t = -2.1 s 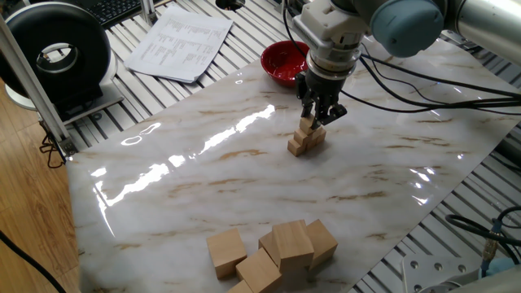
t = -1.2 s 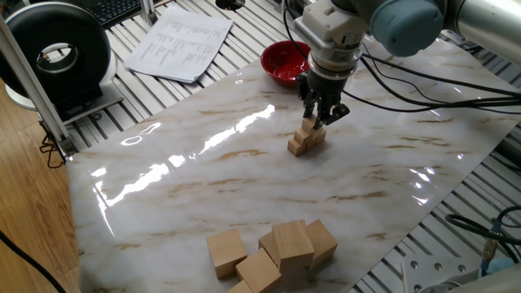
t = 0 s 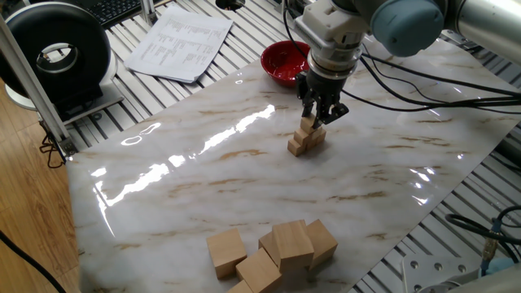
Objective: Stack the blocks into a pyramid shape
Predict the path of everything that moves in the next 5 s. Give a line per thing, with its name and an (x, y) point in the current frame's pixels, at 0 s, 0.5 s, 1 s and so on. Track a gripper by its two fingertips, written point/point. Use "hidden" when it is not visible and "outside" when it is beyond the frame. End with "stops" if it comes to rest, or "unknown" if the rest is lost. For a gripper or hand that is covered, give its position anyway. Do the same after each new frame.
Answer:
gripper: (311, 123)/(311, 122) (309, 122)/(309, 121) (310, 123)/(309, 123) (310, 124)/(310, 123) (313, 126)/(311, 124) (314, 127)/(310, 123) (315, 129)/(308, 122) (316, 129)/(307, 120) (318, 128)/(307, 118) stops

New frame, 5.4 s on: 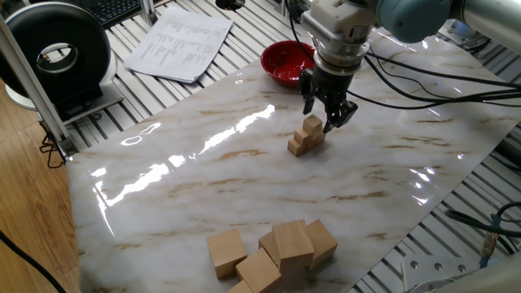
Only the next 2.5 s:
gripper: (325, 132)/(307, 115) (321, 133)/(304, 116) (309, 137)/(294, 119) (291, 140)/(286, 133) (288, 129)/(288, 129) (289, 120)/(289, 120)

